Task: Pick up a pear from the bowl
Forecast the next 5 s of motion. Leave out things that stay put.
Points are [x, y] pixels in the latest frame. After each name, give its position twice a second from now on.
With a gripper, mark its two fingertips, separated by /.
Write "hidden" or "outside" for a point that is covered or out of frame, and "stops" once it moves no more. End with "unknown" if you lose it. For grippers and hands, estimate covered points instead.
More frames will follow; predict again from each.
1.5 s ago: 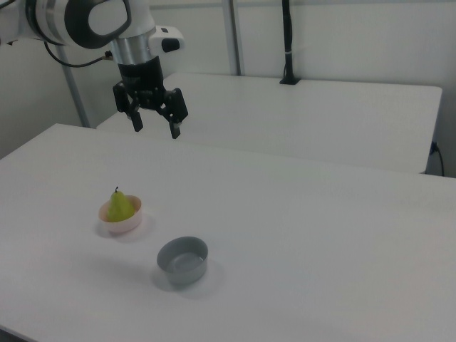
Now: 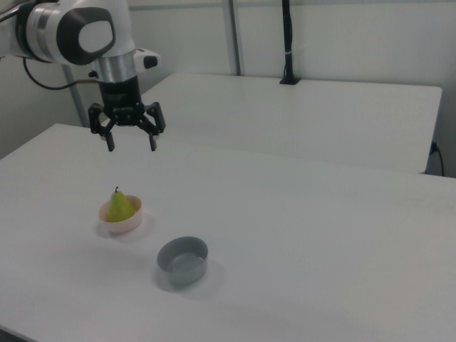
green pear: [120, 209] [120, 209] [120, 209] [120, 209] [119, 209] [119, 209] [120, 192] [126, 173] [140, 155] [156, 139] [204, 169]
gripper: [154, 148]/[116, 149] [128, 165]/[93, 164] [130, 189]/[98, 187] [131, 199]/[100, 198] [132, 205]/[102, 204] [129, 209]/[109, 208] [132, 200]/[112, 200] [134, 171]/[114, 170] [138, 146]/[116, 144] [169, 138]/[145, 136] [220, 146]/[195, 146]

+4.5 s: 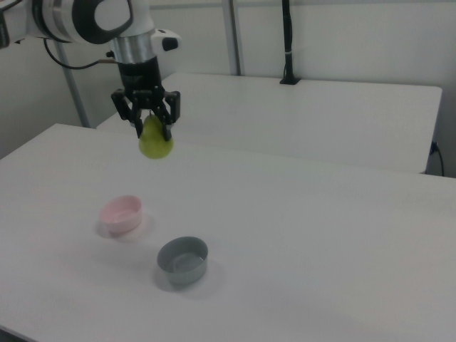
green pear: [155, 138] [203, 168] [251, 198] [264, 216] [267, 230] [268, 237] stops
gripper: [168, 138]/[144, 136] [218, 145]/[193, 145] [272, 195]/[247, 194] [282, 225]/[258, 223] [281, 236]/[258, 233] [288, 233]/[252, 227] [273, 206]/[236, 198] [238, 170]/[202, 160] [189, 148]/[156, 136] [164, 140]/[133, 129] [167, 134]/[135, 126]

